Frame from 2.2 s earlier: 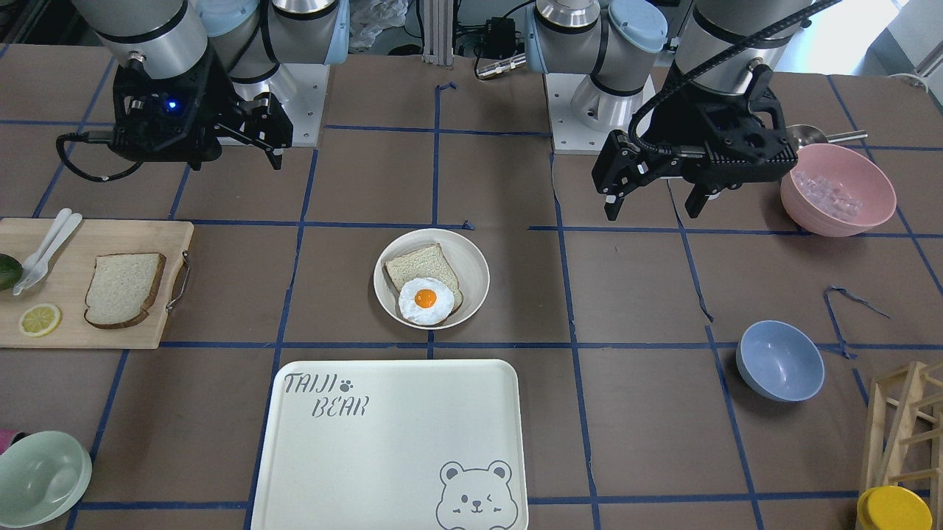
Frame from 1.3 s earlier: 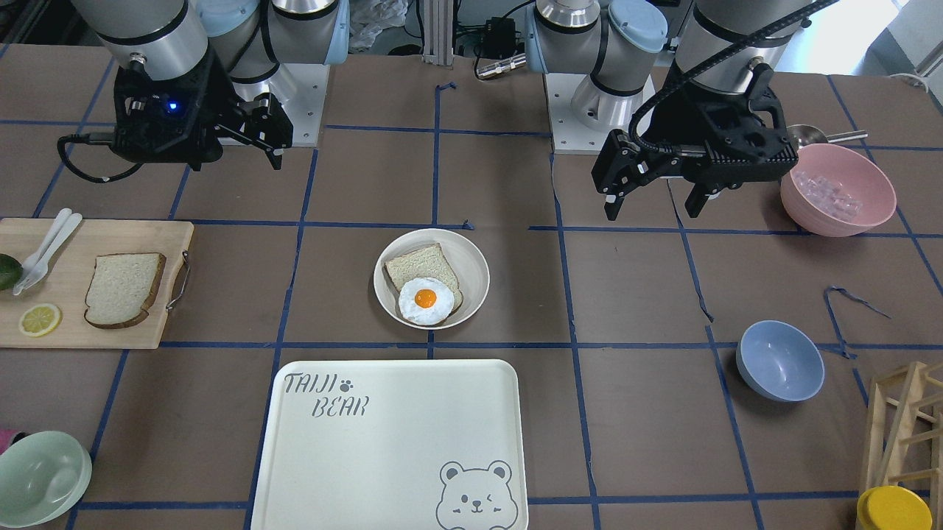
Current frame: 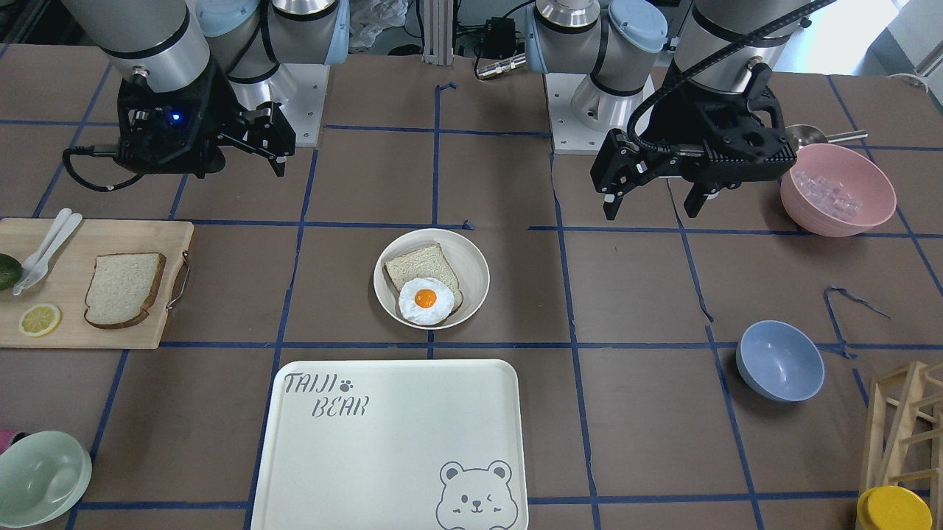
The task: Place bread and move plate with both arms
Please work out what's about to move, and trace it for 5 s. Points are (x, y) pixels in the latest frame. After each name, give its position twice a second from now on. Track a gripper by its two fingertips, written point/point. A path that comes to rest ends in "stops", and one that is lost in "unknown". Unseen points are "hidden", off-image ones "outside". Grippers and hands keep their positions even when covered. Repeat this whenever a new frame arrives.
robot's right gripper: (280, 171)/(208, 173) (279, 180)/(208, 181) (269, 185)/(198, 185) (203, 211)/(136, 201) (170, 252)/(106, 237) (147, 286)/(93, 267) (143, 305)/(97, 286) (147, 315)/(105, 297) (146, 316)/(113, 302) (148, 319)/(117, 306) (139, 317)/(129, 313)

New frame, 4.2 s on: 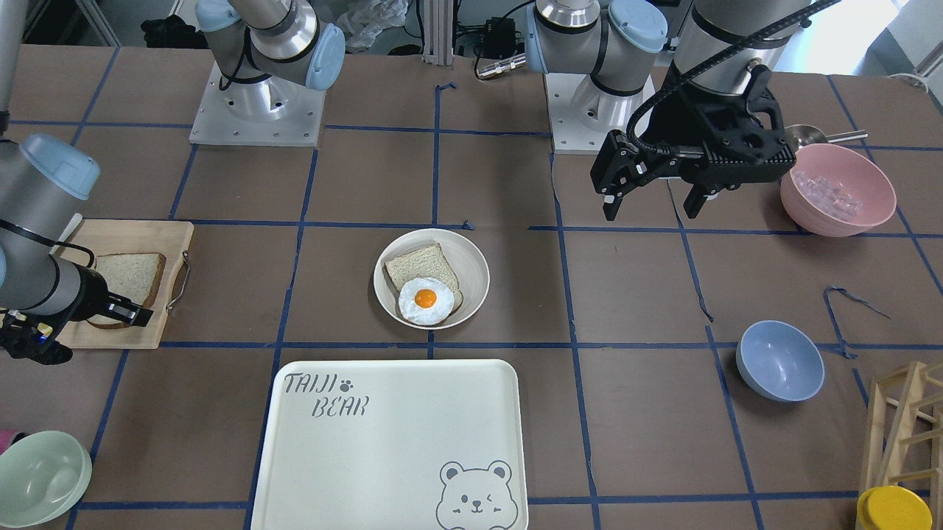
plain bread slice: (124, 289) (124, 289) (125, 289) (127, 288) (144, 281) (161, 275) (196, 269) (293, 269) (391, 268) (409, 276) (418, 284)
robot's right gripper: (147, 316)/(115, 303) (147, 320)/(118, 308) (137, 316)/(131, 314) (130, 315)/(125, 313) (106, 303)/(102, 301) (108, 290)/(103, 287) (189, 289)/(185, 286) (305, 286)/(301, 283) (385, 281)/(380, 278) (419, 272)/(415, 269) (422, 269)/(418, 266)

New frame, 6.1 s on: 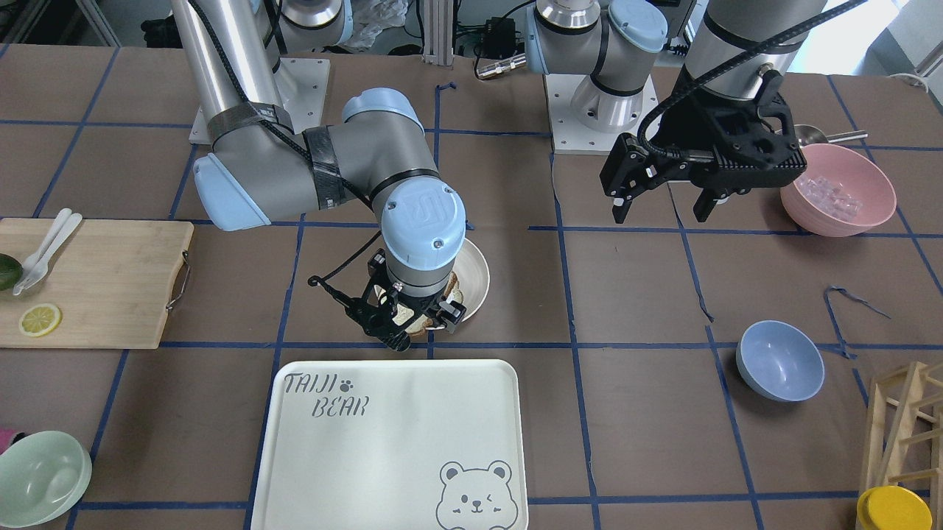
robot's left gripper: (694, 216)/(620, 218) (695, 216)/(620, 218) (694, 214)/(619, 216) (693, 214)/(619, 216) (686, 213)/(612, 215) (686, 213)/(612, 215) (685, 214)/(612, 215) (685, 214)/(611, 216) (683, 214)/(610, 215) (661, 219)/(590, 221) (592, 234)/(530, 239)
robot's right gripper: (433, 317)/(395, 289) (412, 317)/(361, 286) (371, 298)/(309, 274) (297, 285)/(228, 266) (234, 263)/(160, 250) (223, 222)/(147, 217) (236, 206)/(162, 203) (245, 202)/(173, 200) stops

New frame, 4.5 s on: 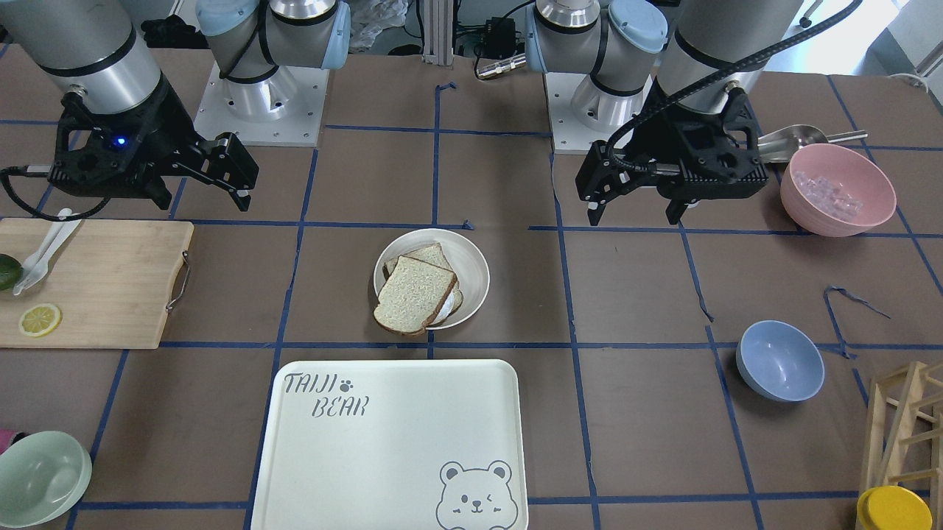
plain bread slice: (414, 296) (414, 296) (414, 296) (414, 296) (414, 296) (411, 296) (409, 297) (405, 299) (401, 303) (397, 307) (394, 339)
white round plate: (432, 278) (432, 278) (432, 278) (432, 278) (432, 278) (429, 279) (426, 279) (424, 281) (423, 284) (422, 287) (424, 318)
bread slice with egg topping: (423, 277) (423, 277) (423, 277) (423, 277) (423, 277) (421, 277) (418, 278) (417, 279) (416, 282) (415, 285) (417, 316)
fried egg: (426, 300) (426, 300) (426, 300) (426, 300) (426, 300) (424, 301) (421, 301) (420, 303) (419, 307) (418, 311) (419, 345)
robot's left gripper: (664, 218)/(593, 220) (595, 234)/(533, 238) (540, 244)/(489, 249) (519, 249)/(472, 253) (513, 256)/(472, 261) (502, 264)/(465, 269) (491, 267)/(468, 270) (477, 268)/(473, 268) (477, 269)/(475, 269) (476, 272)/(474, 272) (487, 281)/(485, 281)

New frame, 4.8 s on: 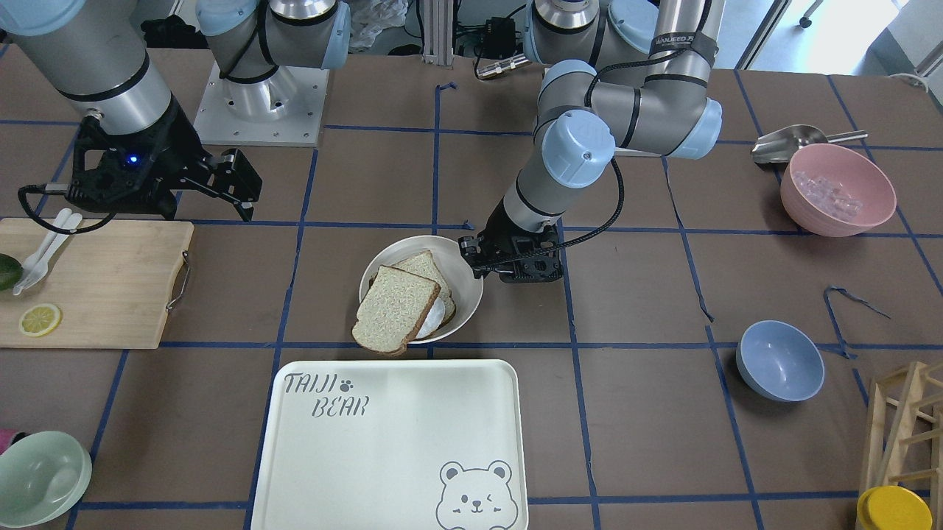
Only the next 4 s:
plain bread slice: (395, 309) (393, 373) (390, 437) (387, 476) (381, 478) stops
white round plate: (421, 289) (428, 353) (434, 417) (434, 455) (423, 456) (414, 456) stops
bread slice with egg topping: (414, 287) (420, 348) (425, 409) (425, 447) (416, 448) (408, 449) stops
fried egg: (417, 314) (422, 381) (427, 448) (427, 488) (420, 487) stops
robot's left gripper: (479, 274)/(477, 274) (500, 300)/(498, 300) (506, 379)/(504, 379) (499, 440)/(497, 440) (486, 437)/(484, 437) (485, 428)/(465, 432) (533, 423)/(478, 432) (624, 340)/(554, 340) (670, 219)/(592, 217)

